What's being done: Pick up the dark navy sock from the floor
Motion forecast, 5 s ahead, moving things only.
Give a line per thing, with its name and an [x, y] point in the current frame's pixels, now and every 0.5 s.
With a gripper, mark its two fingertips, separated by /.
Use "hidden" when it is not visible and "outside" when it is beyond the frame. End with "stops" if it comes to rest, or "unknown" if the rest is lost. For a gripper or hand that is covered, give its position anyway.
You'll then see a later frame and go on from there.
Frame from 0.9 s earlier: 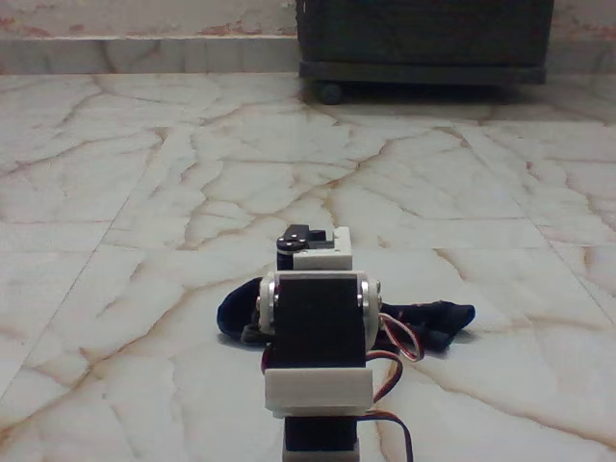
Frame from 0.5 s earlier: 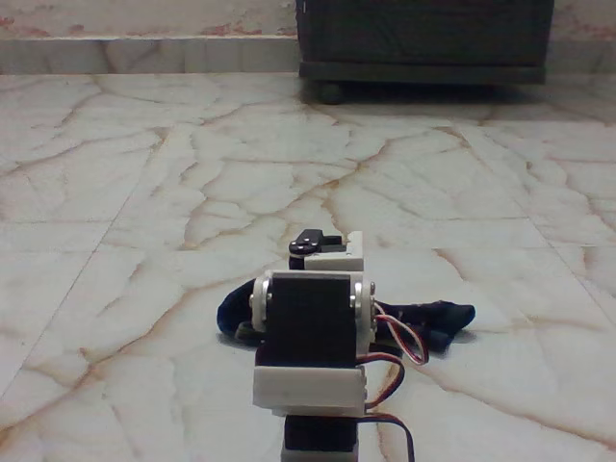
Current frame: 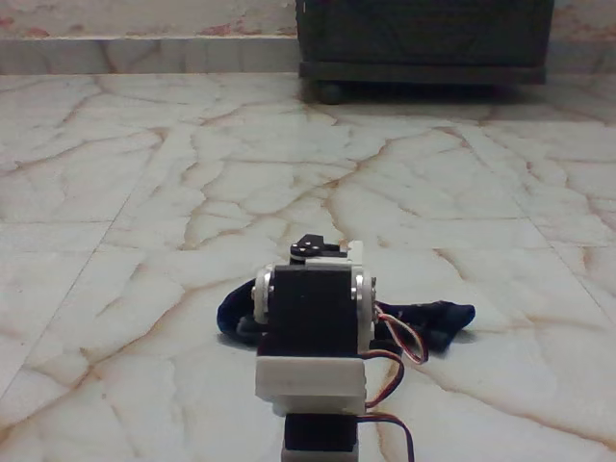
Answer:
dark navy sock: [337, 319] [337, 319] [337, 319] [337, 319] [337, 319] [339, 322] [348, 319] [362, 315] [376, 314] [389, 309] [399, 301]
gripper: [346, 255]/[346, 255] [344, 268]/[344, 268] [336, 294]/[336, 287] [306, 303]/[307, 294] [294, 349]/[296, 340] [294, 362]/[294, 359] [308, 345]/[308, 345] [331, 318]/[331, 318] [353, 310]/[353, 310] [374, 277]/[374, 277] [387, 240]/[387, 239]

